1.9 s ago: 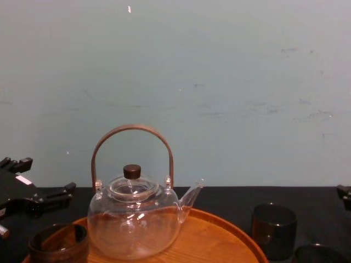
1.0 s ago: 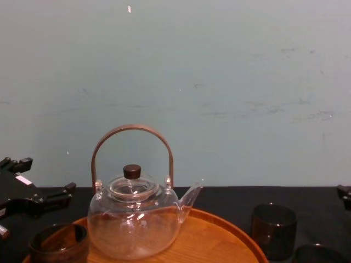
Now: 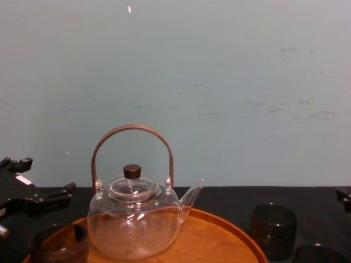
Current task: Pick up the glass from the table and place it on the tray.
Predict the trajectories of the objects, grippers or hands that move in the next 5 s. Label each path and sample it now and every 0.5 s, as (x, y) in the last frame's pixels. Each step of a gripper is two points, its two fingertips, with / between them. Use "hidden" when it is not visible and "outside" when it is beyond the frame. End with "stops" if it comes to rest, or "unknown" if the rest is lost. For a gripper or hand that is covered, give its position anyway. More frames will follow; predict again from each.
right gripper: (338, 193)/(350, 172) (346, 199)/(350, 179) outside outside outside outside outside outside outside outside (314, 262)/(342, 253)

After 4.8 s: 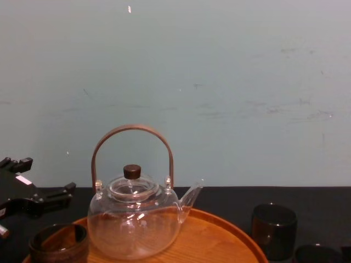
dark tinted glass: (320, 262) (319, 262) (318, 262) (316, 258) (313, 245) (310, 232) (272, 221) (243, 231) (219, 246) (200, 259) (201, 262)
right gripper: (315, 262)/(344, 253) (312, 262)/(339, 253) (309, 262)/(335, 254) (306, 257)/(331, 245) (303, 241)/(329, 225) (301, 226)/(327, 204) (261, 216)/(286, 188) (231, 229)/(256, 198) (206, 248)/(231, 214) (187, 262)/(212, 228) (187, 262)/(212, 232)

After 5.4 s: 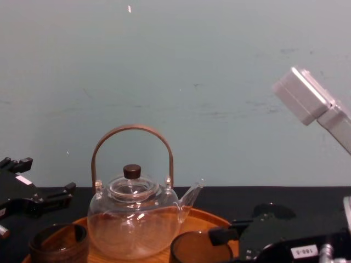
right gripper: (186, 262)/(211, 237) (186, 262)/(211, 244) (185, 262)/(211, 248) (184, 262)/(211, 250) (183, 262)/(213, 251) (181, 262)/(214, 247) (192, 259)/(224, 234) (235, 236)/(263, 210) (278, 214)/(302, 186) (309, 217)/(338, 193) (314, 225)/(344, 205)

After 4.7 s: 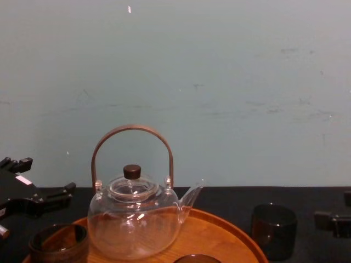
dark tinted glass: (274, 232) (274, 232) (274, 232) (274, 232) (274, 232) (274, 232) (274, 232) (274, 232) (274, 232) (274, 232) (276, 219)
right gripper: (316, 220)/(347, 199) (312, 227)/(343, 209) (300, 226)/(332, 207) (289, 224)/(320, 206) (278, 222)/(309, 205) (270, 223)/(300, 205) (265, 224)/(295, 206) (260, 225)/(291, 208) (258, 228)/(289, 210) (259, 227)/(288, 209) (262, 213)/(290, 196)

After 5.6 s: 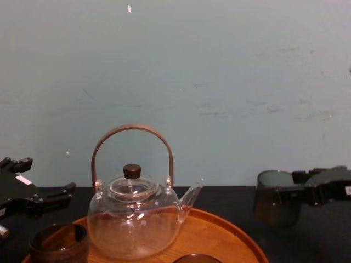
dark tinted glass: (278, 199) (251, 192) (225, 189) (214, 207) (212, 220) (216, 231) (218, 237) (218, 241) stops
right gripper: (266, 194)/(294, 177) (240, 187)/(267, 168) (215, 185)/(240, 163) (203, 203)/(228, 180) (201, 217)/(226, 195) (205, 227)/(229, 205) (206, 234)/(230, 209) (206, 235)/(231, 209) (219, 222)/(244, 197) (232, 210)/(257, 184) (249, 198)/(276, 174)

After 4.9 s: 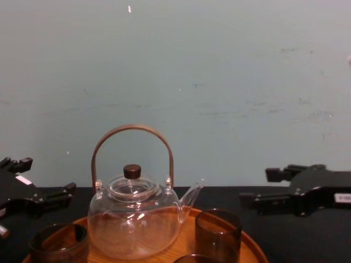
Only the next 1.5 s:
right gripper: (242, 200)/(268, 175) (276, 191)/(309, 170) (304, 186)/(344, 169) (307, 196)/(349, 179)

